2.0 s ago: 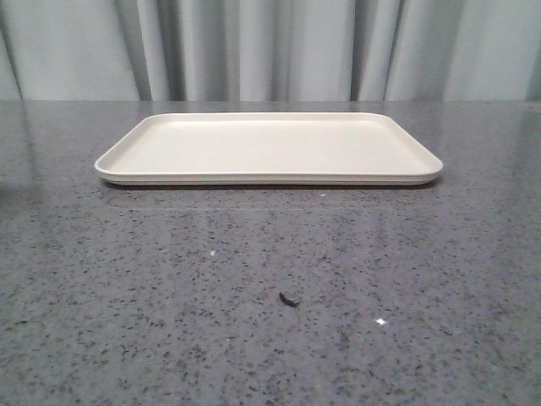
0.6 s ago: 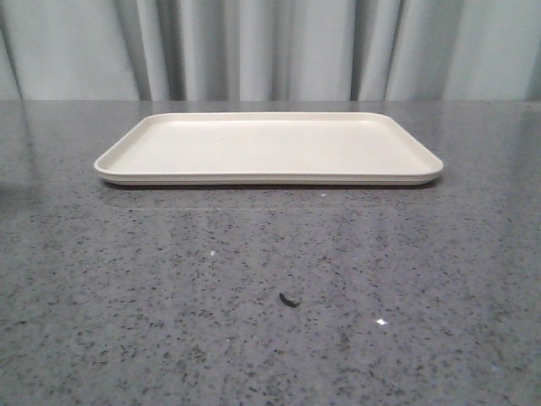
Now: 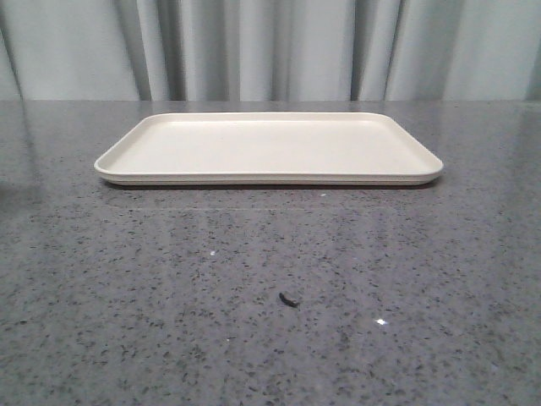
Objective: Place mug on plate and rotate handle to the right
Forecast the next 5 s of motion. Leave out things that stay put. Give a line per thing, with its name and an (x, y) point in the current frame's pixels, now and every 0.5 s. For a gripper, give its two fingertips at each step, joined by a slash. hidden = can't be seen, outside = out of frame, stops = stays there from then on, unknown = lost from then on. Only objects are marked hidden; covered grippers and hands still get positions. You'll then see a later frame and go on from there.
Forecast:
white smiley mug with black handle: hidden hidden hidden hidden hidden hidden (61, 41) (186, 63) (242, 98) (237, 110) (240, 113)
left gripper: outside outside outside outside outside outside outside (133, 57)/(143, 50) (194, 89)/(205, 83) (189, 92)/(201, 88) outside

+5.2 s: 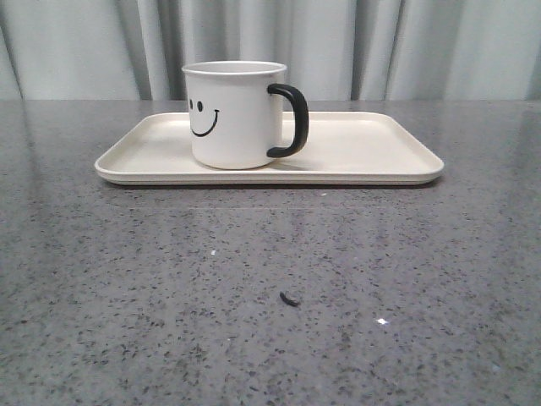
white smiley mug with black handle: (242, 114) (242, 114) (242, 114) (242, 114) (242, 114) (245, 109) (261, 96) (276, 98) (281, 109) (278, 111) (276, 114)
right gripper: outside outside outside outside (257, 78)/(299, 82) (271, 88)/(288, 90) (281, 75)/(292, 74) (284, 79)/(295, 77) (285, 90)/(295, 87) outside outside

